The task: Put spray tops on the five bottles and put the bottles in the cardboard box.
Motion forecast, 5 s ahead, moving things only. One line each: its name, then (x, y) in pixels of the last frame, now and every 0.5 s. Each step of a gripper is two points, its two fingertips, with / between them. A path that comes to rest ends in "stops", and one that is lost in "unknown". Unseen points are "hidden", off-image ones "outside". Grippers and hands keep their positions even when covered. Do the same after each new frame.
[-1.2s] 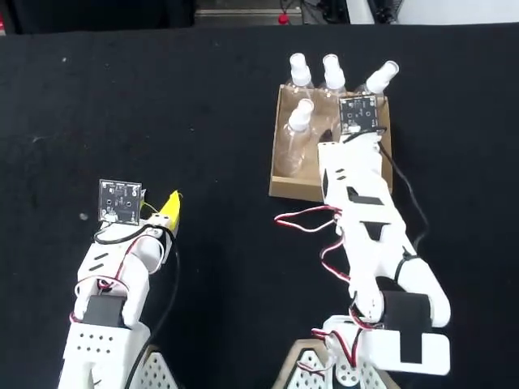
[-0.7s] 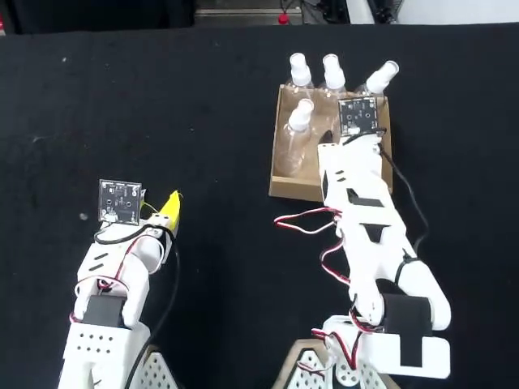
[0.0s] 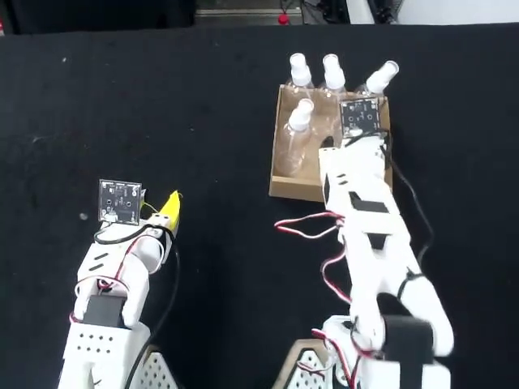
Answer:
left gripper: (176, 191)/(145, 191) (173, 193)/(145, 192) (155, 194)/(146, 193) (151, 194)/(146, 194) (149, 214)/(144, 214) (149, 203)/(144, 203) (101, 247)/(96, 248) (90, 256)/(85, 258) stops
right gripper: (329, 136)/(361, 139) (335, 146)/(367, 147) (334, 181)/(366, 182) (328, 219)/(357, 220) (338, 250)/(349, 250) (346, 260)/(352, 260) (346, 260)/(352, 260) (346, 260)/(352, 260) (345, 260)/(350, 260) (337, 260)/(343, 259) (337, 260)/(342, 259)

